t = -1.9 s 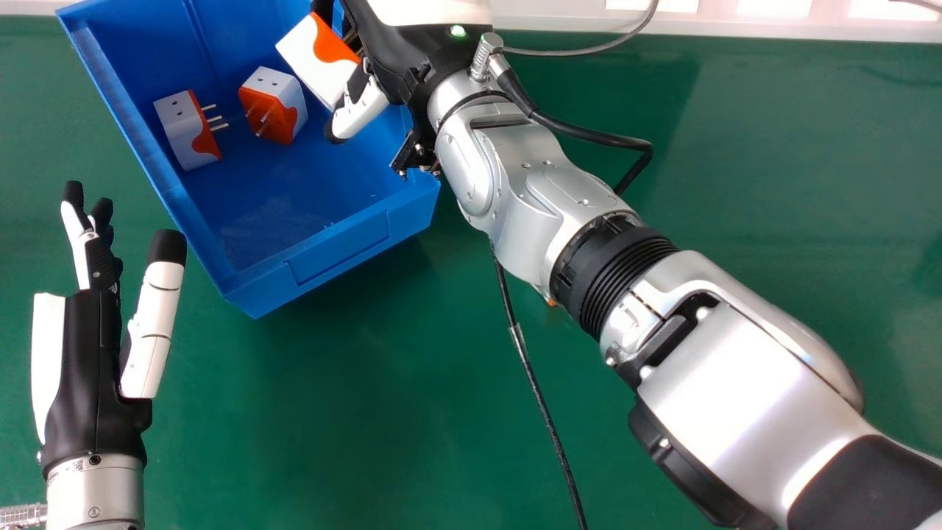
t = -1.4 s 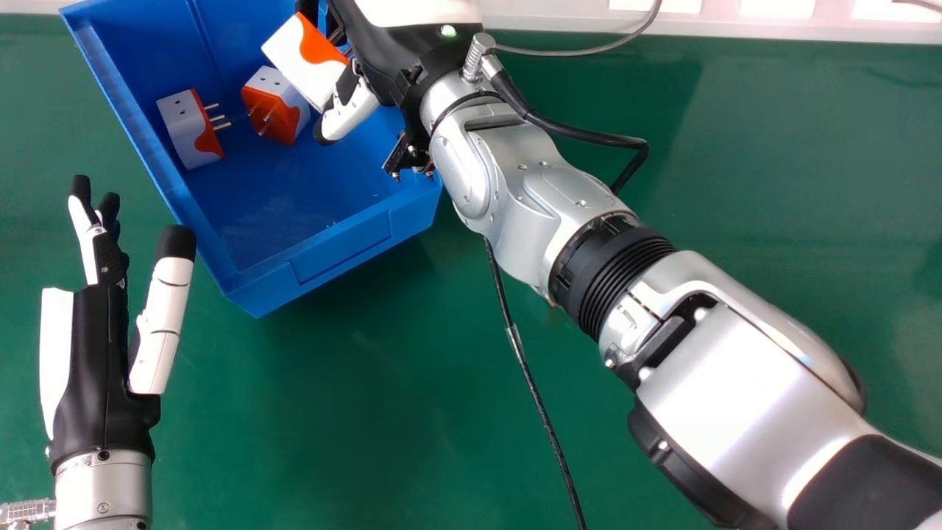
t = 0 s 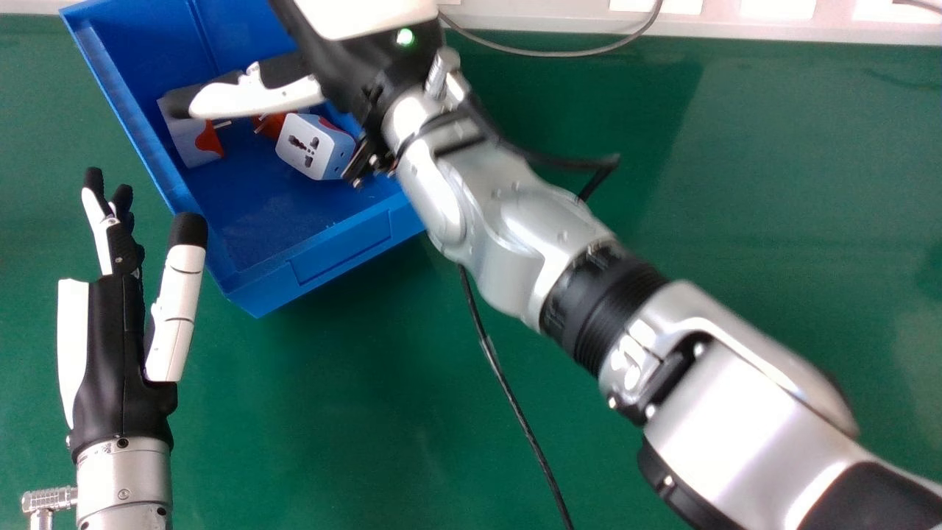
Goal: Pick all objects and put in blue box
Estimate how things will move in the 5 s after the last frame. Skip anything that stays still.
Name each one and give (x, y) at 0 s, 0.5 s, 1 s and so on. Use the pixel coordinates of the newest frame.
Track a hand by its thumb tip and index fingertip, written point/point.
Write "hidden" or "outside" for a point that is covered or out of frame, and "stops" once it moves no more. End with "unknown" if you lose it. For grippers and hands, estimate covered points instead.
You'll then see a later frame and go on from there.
white and orange plug adapter: hidden (570, 266) (570, 266) (570, 266) (570, 266) (570, 266) (571, 265) (571, 265) (570, 260) (565, 261) (551, 262)
right robot hand: (168, 105)/(235, 0) (329, 222)/(393, 14) (493, 287)/(575, 87) (538, 317)/(617, 165) (509, 324)/(565, 188) (512, 322)/(559, 196) (527, 305)/(577, 185) (528, 303)/(574, 188) (536, 308)/(558, 223) (534, 311)/(552, 230) (518, 318)/(537, 229)

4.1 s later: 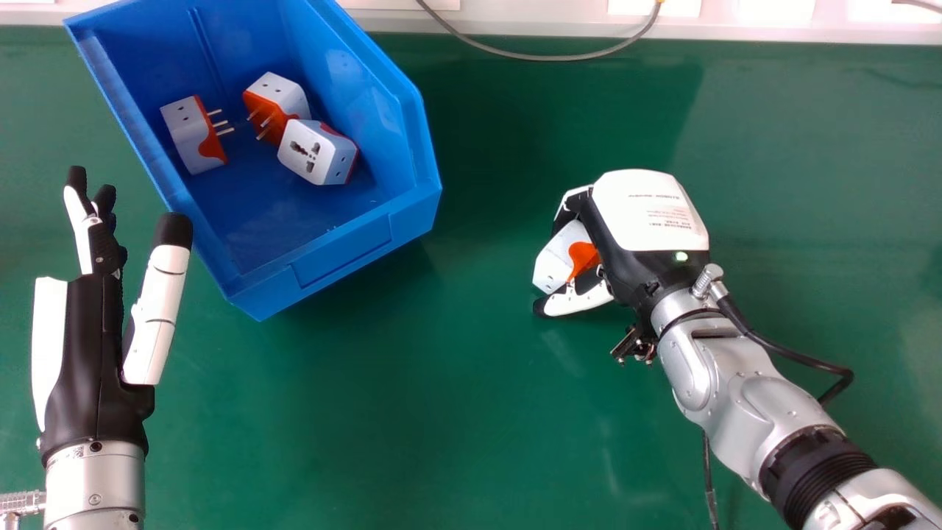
white and orange plug adapter: (315, 150) (315, 150) (315, 150) (315, 150) (315, 150) (315, 150) (315, 149) (314, 146) (311, 142) (306, 138) (301, 133)
white and orange plug adapter: (570, 259) (564, 261) (545, 262) (451, 243) (305, 160) (273, 89) (307, 104) (332, 157) (344, 186) (337, 181) (330, 176)
left robot hand: (175, 219)/(77, 171) (173, 220)/(74, 171) (174, 218)/(75, 170) (176, 206)/(80, 162) (177, 201)/(82, 158) (174, 210)/(76, 165) (172, 214)/(71, 169) (171, 213)/(68, 168) (169, 210)/(64, 165) (164, 206)/(60, 158) (160, 203)/(55, 150)
right robot hand: (537, 308)/(556, 228) (533, 312)/(551, 230) (511, 321)/(530, 228) (417, 318)/(427, 204) (272, 241)/(276, 118) (247, 164)/(252, 44) (274, 150)/(276, 28) (279, 159)/(275, 31) (306, 164)/(310, 28) (366, 163)/(401, 17) (425, 162)/(491, 7)

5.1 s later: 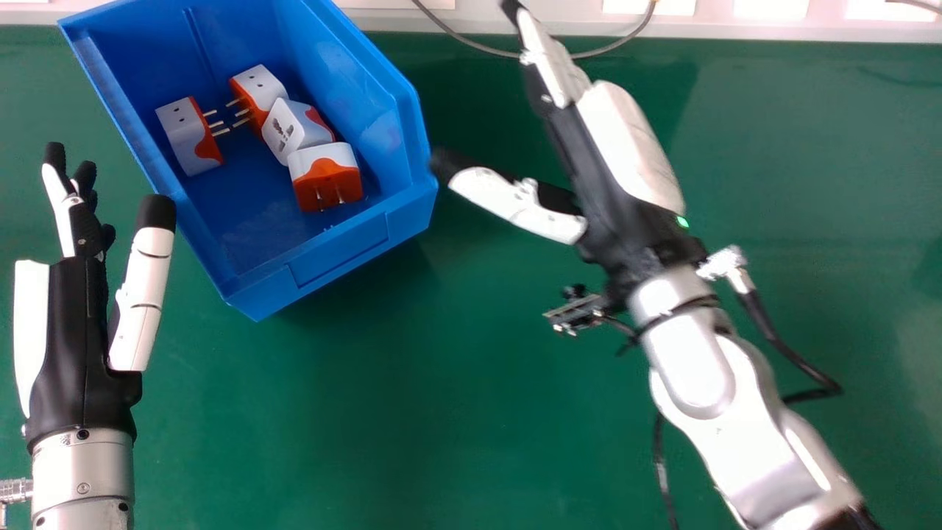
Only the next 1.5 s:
left robot hand: (159, 202)/(54, 149) (155, 191)/(57, 137) (156, 181)/(64, 131) (158, 163)/(72, 118)
right robot hand: (437, 162)/(509, 4) (559, 125)/(593, 38) (635, 99)/(656, 51) (660, 80)/(674, 56)

